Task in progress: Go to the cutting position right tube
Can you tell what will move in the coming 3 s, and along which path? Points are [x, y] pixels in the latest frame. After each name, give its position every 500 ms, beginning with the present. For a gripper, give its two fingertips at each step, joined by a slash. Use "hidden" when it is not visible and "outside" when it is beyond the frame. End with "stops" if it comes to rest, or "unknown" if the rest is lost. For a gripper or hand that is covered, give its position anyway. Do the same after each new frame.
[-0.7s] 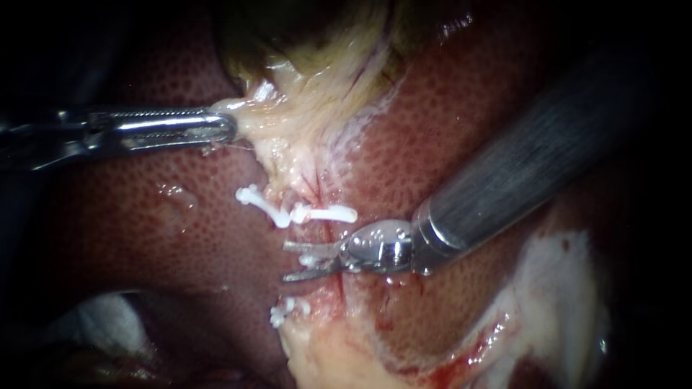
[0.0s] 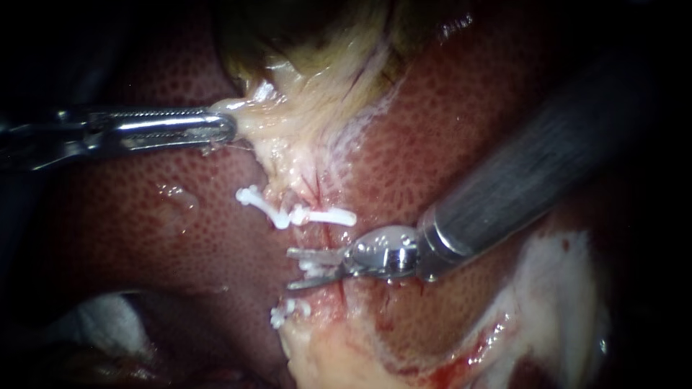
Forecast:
tissue tube with white clips: [322, 244] [322, 243] [321, 242] [319, 243] [314, 247] [308, 251] [308, 251]
right gripper: [288, 253]/[287, 287] [321, 241]/[322, 284] [336, 232]/[335, 279] [327, 237]/[320, 278] [309, 249]/[305, 285] [276, 252]/[280, 285] [261, 250]/[265, 273]

